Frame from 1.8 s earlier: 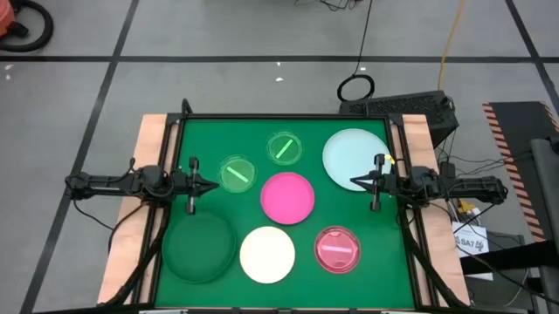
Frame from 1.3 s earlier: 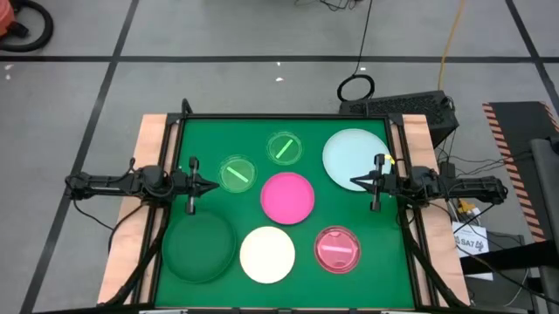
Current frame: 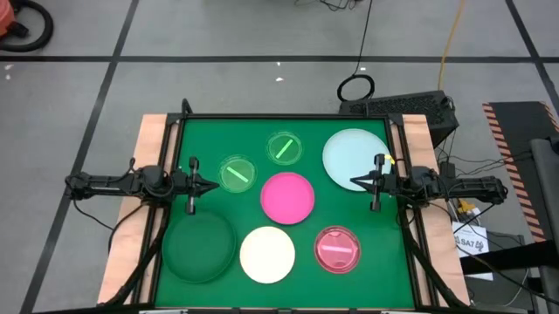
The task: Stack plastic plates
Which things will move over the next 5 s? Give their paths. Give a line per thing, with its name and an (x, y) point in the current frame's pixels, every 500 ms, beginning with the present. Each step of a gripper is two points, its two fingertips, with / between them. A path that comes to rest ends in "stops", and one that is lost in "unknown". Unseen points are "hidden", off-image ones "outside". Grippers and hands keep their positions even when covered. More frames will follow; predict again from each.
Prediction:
robot's left gripper: (219, 186)/(219, 187) (219, 186)/(219, 187) (219, 186)/(219, 186) (219, 185)/(219, 185) (216, 180)/(216, 181) (207, 169)/(207, 170) (217, 171)/(217, 171) (227, 184)/(227, 185) (233, 210)/(233, 214) (231, 217)/(232, 227) (229, 208)/(226, 222)

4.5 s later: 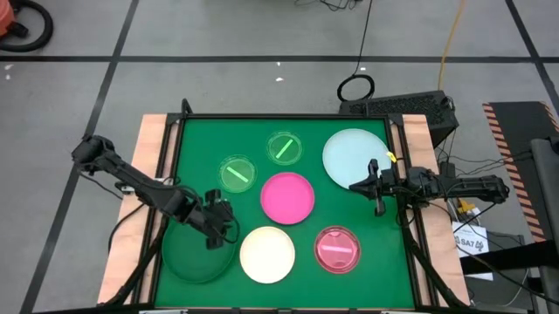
dark green plate: (199, 247) (199, 247) (199, 247) (202, 245) (206, 242) (210, 239) (236, 222) (278, 196) (307, 169) (318, 147) (324, 135)
robot's left gripper: (231, 217)/(232, 227) (229, 208)/(226, 222) (227, 205)/(222, 218) (226, 208)/(220, 219) (225, 211)/(224, 213) (229, 208)/(229, 209) (236, 193)/(236, 193) (267, 156)/(267, 157) (284, 141)/(284, 141) (286, 128)/(286, 128) (291, 121)/(291, 121)
robot's right gripper: (349, 189)/(349, 188) (349, 186)/(349, 185) (349, 186)/(349, 185) (348, 187)/(348, 186) (348, 187)/(348, 186) (348, 187)/(348, 186) (349, 186)/(349, 185) (352, 182)/(352, 181) (360, 176)/(360, 176) (352, 174)/(353, 171) (338, 176)/(340, 166)

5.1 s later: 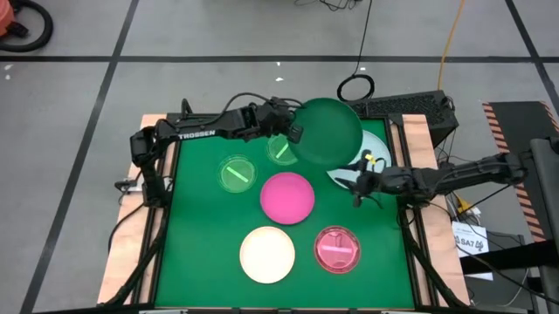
dark green plate: (325, 133) (324, 136) (325, 138) (326, 141) (332, 144) (342, 147) (354, 153) (360, 157) stops
robot's left gripper: (292, 121)/(292, 121) (291, 122)/(291, 122) (291, 123)/(292, 123) (296, 127)/(298, 129) (292, 120)/(300, 131) (294, 151)/(298, 165) (300, 189)/(301, 204) (297, 198)/(300, 213) stops
robot's right gripper: (335, 177)/(337, 167) (328, 176)/(328, 169) (328, 173)/(328, 171) (328, 175)/(328, 175) (328, 179)/(328, 178) (333, 180)/(333, 180) (342, 181)/(342, 180) stops

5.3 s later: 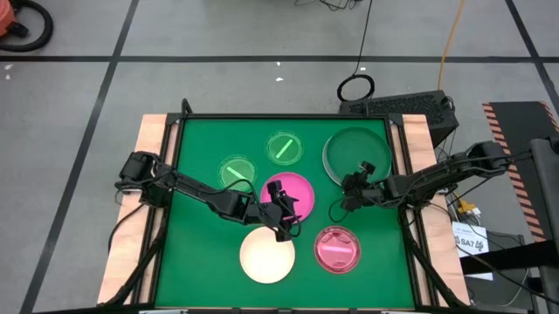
robot's left gripper: (299, 201)/(302, 216) (297, 201)/(299, 216) (285, 207)/(285, 222) (278, 206)/(276, 219) (273, 205)/(270, 219) (273, 206)/(270, 220) (276, 210)/(273, 223) (282, 211)/(280, 225) (288, 216)/(286, 230) (298, 217)/(295, 230) (298, 210)/(297, 223)
robot's right gripper: (340, 182)/(343, 176) (338, 184)/(342, 177) (337, 195)/(340, 186) (336, 203)/(337, 194) (336, 203)/(338, 194) (336, 203)/(338, 194) (336, 203)/(338, 194) (335, 203)/(337, 194) (335, 211)/(336, 202) stops

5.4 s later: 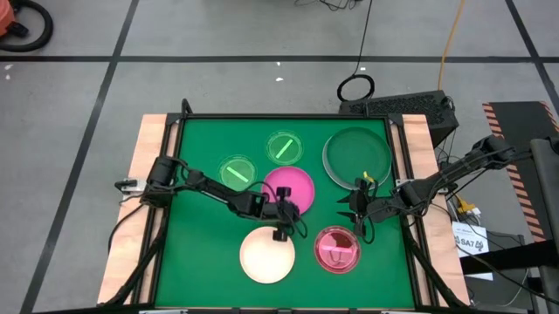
bright pink plate: (288, 192) (293, 193) (297, 193) (304, 186) (327, 162) (342, 149) (350, 143) (355, 144) (360, 150) (359, 152) (356, 154)
robot's left gripper: (298, 213)/(297, 218) (297, 215)/(297, 216) (296, 220)/(296, 221) (302, 211)/(302, 212) (323, 184)/(323, 185) (332, 165)/(332, 166) (341, 167)/(341, 168) (347, 164)/(347, 165) (355, 171)/(355, 172) (353, 173)/(353, 174) (352, 173)/(351, 177)
robot's right gripper: (336, 211)/(337, 202) (336, 210)/(337, 201) (335, 210)/(336, 201) (338, 215)/(338, 205) (341, 223)/(341, 213) (348, 223)/(347, 213) (354, 230)/(351, 220) stops

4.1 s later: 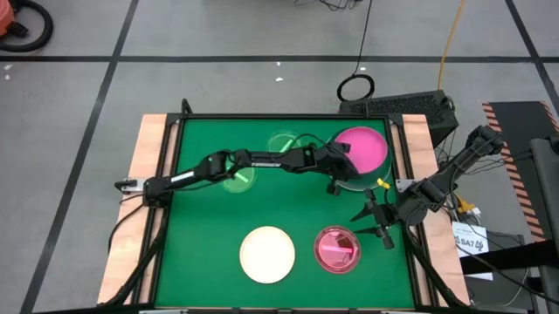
robot's left gripper: (356, 173)/(356, 173) (352, 173)/(352, 174) (353, 173)/(352, 178) (347, 173)/(346, 178) (325, 187)/(324, 192) (310, 213)/(309, 219) (295, 234)/(294, 240) (274, 233)/(275, 240) (272, 224)/(274, 230) stops
robot's right gripper: (354, 232)/(351, 222) (355, 231)/(351, 221) (355, 231)/(351, 221) (355, 231)/(351, 221) (355, 232)/(351, 222) (352, 234)/(348, 224) (343, 242)/(339, 232) (337, 248)/(334, 238) (319, 255)/(315, 245) (307, 267)/(302, 257) (292, 271)/(286, 263)

